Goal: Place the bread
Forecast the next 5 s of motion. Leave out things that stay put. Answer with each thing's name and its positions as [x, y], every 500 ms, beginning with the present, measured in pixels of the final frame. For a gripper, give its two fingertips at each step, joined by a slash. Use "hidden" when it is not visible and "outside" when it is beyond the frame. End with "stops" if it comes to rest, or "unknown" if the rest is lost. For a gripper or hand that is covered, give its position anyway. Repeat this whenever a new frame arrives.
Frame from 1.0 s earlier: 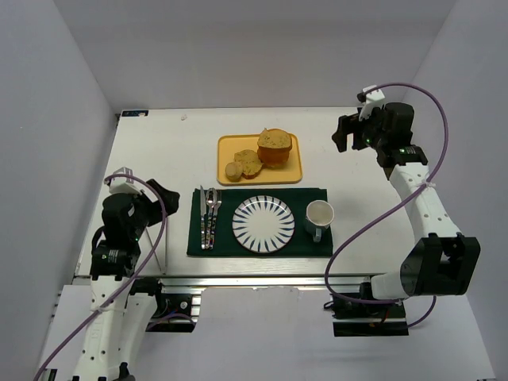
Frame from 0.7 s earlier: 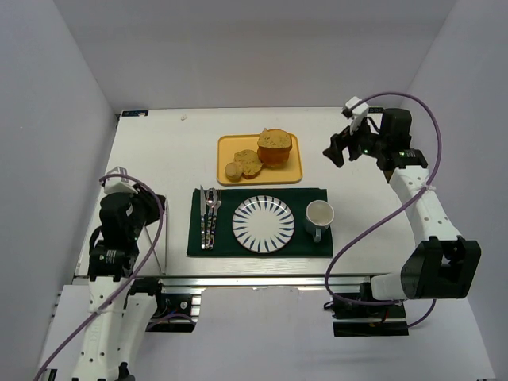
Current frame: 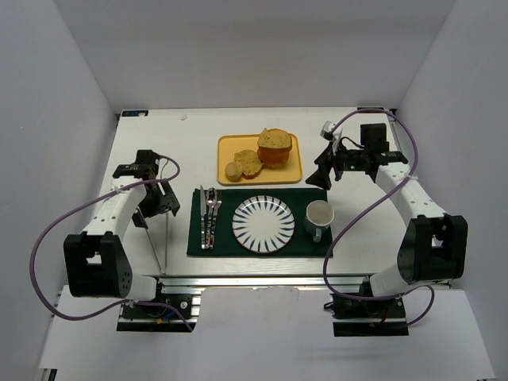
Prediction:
metal tongs: [157, 233] [157, 233] [159, 231] [162, 226] [163, 200] [164, 192] [166, 190] [171, 187] [191, 181] [209, 177] [213, 178]
robot's left gripper: [148, 226]/[173, 215] [147, 242]/[173, 234] [149, 243]/[173, 235] [155, 232]/[174, 225] [154, 201]/[174, 193] [155, 203]/[173, 196] [156, 201]/[172, 195] [170, 199]/[172, 199] [189, 180]/[197, 177] [207, 181]/[218, 178] [206, 184]/[219, 181]
robot's right gripper: [305, 180]/[314, 162] [307, 177]/[316, 159] [311, 172]/[321, 155] [322, 165]/[333, 149] [322, 165]/[333, 149] [323, 168]/[334, 151] [324, 166]/[335, 149] [325, 165]/[336, 148] [326, 164]/[333, 152] [325, 166]/[332, 153] [324, 168]/[332, 154]

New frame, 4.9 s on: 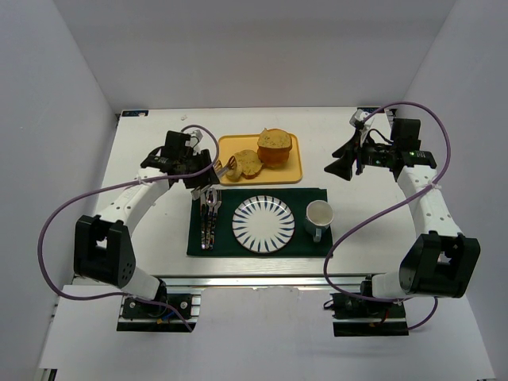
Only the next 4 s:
metal tongs: [213, 178] [216, 180] [217, 182] [217, 177] [225, 213] [231, 222] [226, 210] [182, 189] [171, 193]
small round bread: [233, 171] [234, 171] [235, 171] [240, 163] [259, 201] [262, 217] [269, 220] stops
robot's left gripper: [207, 184]/[219, 181] [209, 186]/[222, 183] [214, 187]/[221, 185] [216, 182]/[221, 181] [223, 216]/[227, 215] [226, 229]/[236, 229] [226, 214]/[235, 213] [168, 182]/[174, 180] [165, 199]/[179, 198]

